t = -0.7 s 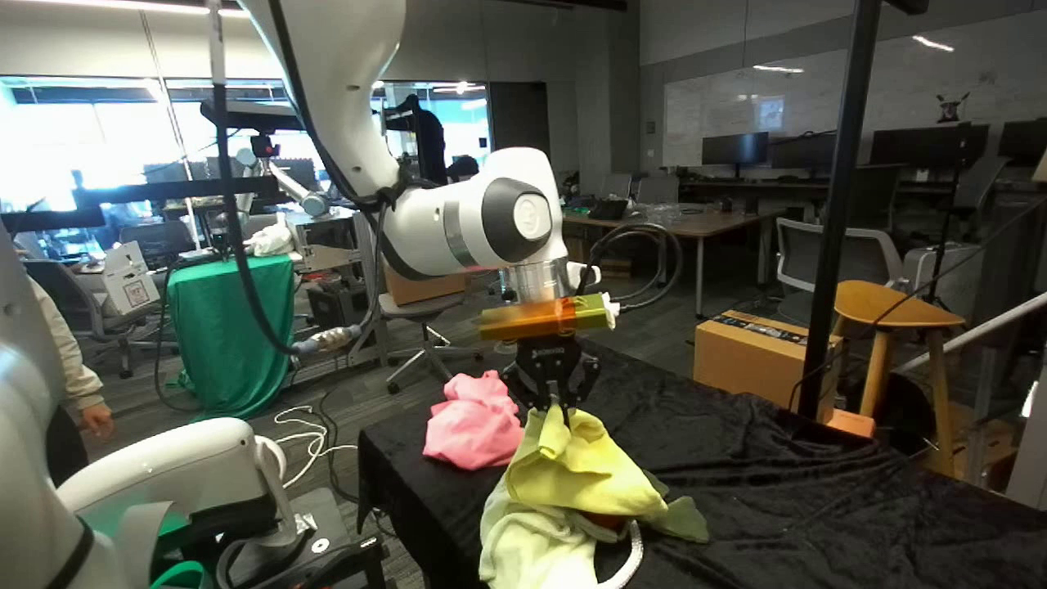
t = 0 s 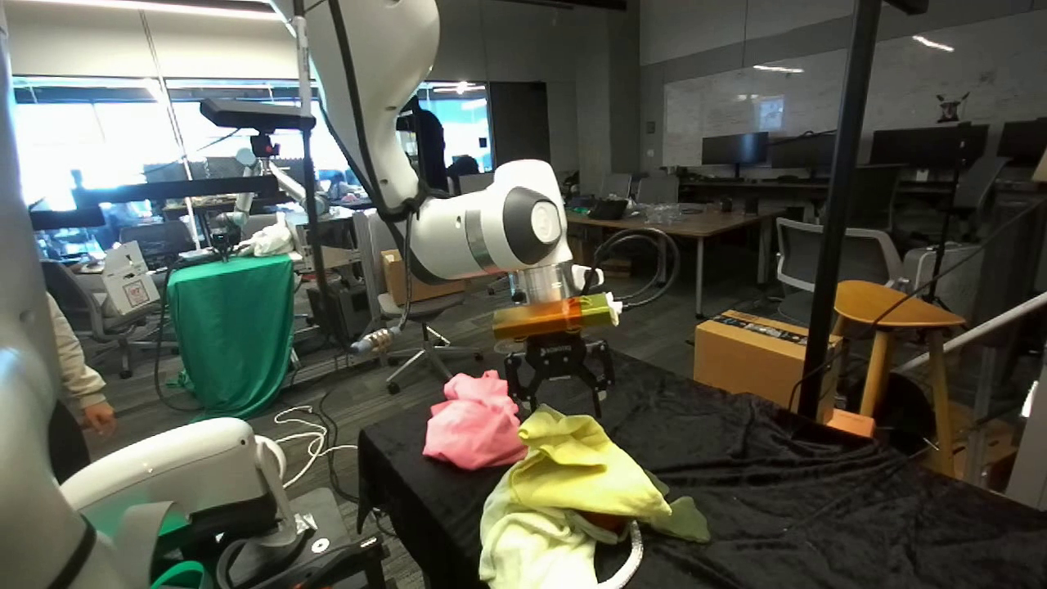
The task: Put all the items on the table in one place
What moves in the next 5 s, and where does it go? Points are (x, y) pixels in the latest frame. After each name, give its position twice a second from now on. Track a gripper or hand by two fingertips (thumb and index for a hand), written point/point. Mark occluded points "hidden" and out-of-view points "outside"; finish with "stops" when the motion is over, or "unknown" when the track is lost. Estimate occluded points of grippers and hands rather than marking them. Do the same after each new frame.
pink cloth: (473, 422) (473, 422) (473, 422) (473, 422) (473, 422) (475, 423) (477, 423) (480, 422) (498, 400) (514, 388) (523, 414)
human hand on the left: outside outside (54, 231)/(93, 234) (73, 247)/(96, 251) outside outside outside outside outside outside outside
gripper: (597, 415)/(542, 422) (588, 384)/(532, 396) (566, 354)/(514, 370) (528, 363)/(481, 377) (506, 384)/(462, 399) (503, 400)/(462, 416) (502, 410)/(473, 420) (492, 412)/(488, 414) (494, 403)/(492, 404) (529, 344)/(526, 345) (564, 311)/(561, 311)

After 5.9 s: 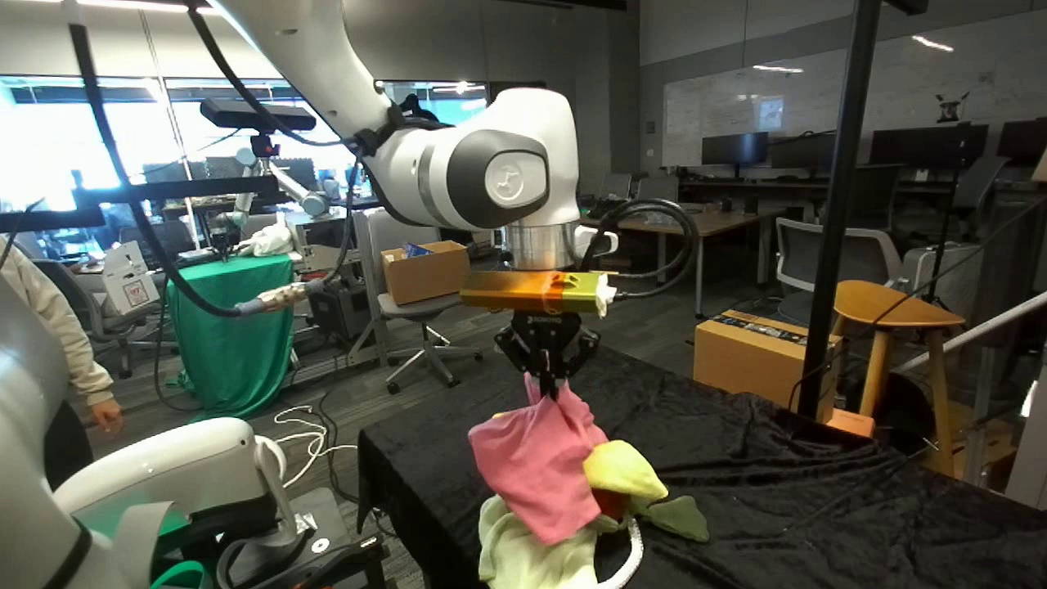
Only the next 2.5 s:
pink cloth: (538, 460) (537, 483) stops
gripper: (555, 400)/(550, 400) (581, 422)/(539, 416) (597, 413)/(529, 400) (543, 352)/(478, 333) (497, 316)/(433, 302) (496, 310)/(433, 295)

